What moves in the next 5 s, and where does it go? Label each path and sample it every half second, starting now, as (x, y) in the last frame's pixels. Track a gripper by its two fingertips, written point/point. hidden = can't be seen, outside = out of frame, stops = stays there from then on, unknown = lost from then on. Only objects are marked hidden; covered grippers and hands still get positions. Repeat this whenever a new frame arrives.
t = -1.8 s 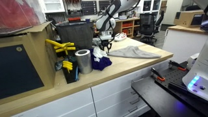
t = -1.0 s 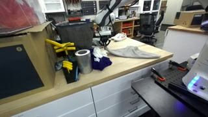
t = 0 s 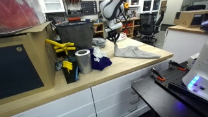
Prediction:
grey cloth: (134, 53) (135, 53) (136, 53) (137, 53) (137, 53) (138, 53) (139, 53) stops
gripper: (115, 44)/(115, 45) (122, 45)/(121, 45) (129, 46)/(128, 47) (133, 45)/(132, 45) (135, 43)/(135, 44) (140, 43)/(139, 43) (144, 42)/(143, 42) (146, 42)/(146, 42) (148, 41)/(147, 42) (146, 42)/(146, 42) (145, 40)/(143, 44)

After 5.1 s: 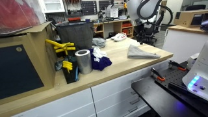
grey cloth: (140, 53) (140, 53) (140, 53) (140, 53) (140, 53) (138, 54) (132, 55) (129, 54) (129, 54) (131, 54) (132, 53)
gripper: (144, 39)/(141, 44) (141, 39)/(136, 44) (138, 44)/(133, 47) (132, 51)/(131, 52) (130, 55)/(130, 56) (128, 56)/(128, 56) (120, 56)/(120, 56) (114, 55)/(114, 55) (116, 53)/(116, 53) (120, 51)/(120, 51) (122, 49)/(122, 49)

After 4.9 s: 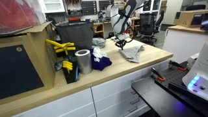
gripper: (122, 49)/(122, 49) (121, 47)/(121, 47) (119, 46)/(117, 47) (121, 47)/(115, 50) (123, 50)/(115, 54) (125, 53)/(119, 58) (132, 56)/(126, 63) (137, 54)/(132, 61) (134, 52)/(130, 59) (132, 54)/(129, 59) (131, 56)/(130, 56)

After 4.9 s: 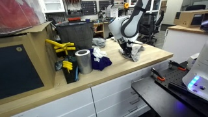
grey cloth: (132, 53) (131, 52) (130, 51) (130, 50) (130, 50) (131, 50) (131, 50) (131, 50) (131, 49) (132, 49) (134, 49)
gripper: (131, 56)/(130, 57) (128, 52)/(128, 53) (123, 48)/(123, 48) (124, 46)/(124, 46) (128, 45)/(128, 46) (133, 45)/(133, 45) (135, 46)/(134, 46) (133, 46)/(132, 46) (133, 45)/(133, 45) (137, 46)/(137, 46) (141, 46)/(141, 46)

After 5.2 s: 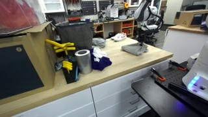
gripper: (142, 46)/(141, 46) (144, 44)/(140, 45) (143, 31)/(135, 35) (134, 33)/(127, 36) (133, 43)/(130, 44) (138, 45)/(138, 45) (139, 48)/(139, 48) (141, 49)/(141, 50) (142, 50)/(142, 50) (143, 50)/(142, 50) (140, 45)/(140, 45)

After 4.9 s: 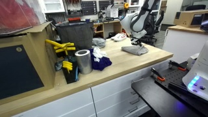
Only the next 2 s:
gripper: (141, 46)/(140, 46) (134, 39)/(133, 40) (129, 39)/(123, 42) (125, 37)/(117, 39) (125, 32)/(117, 34)

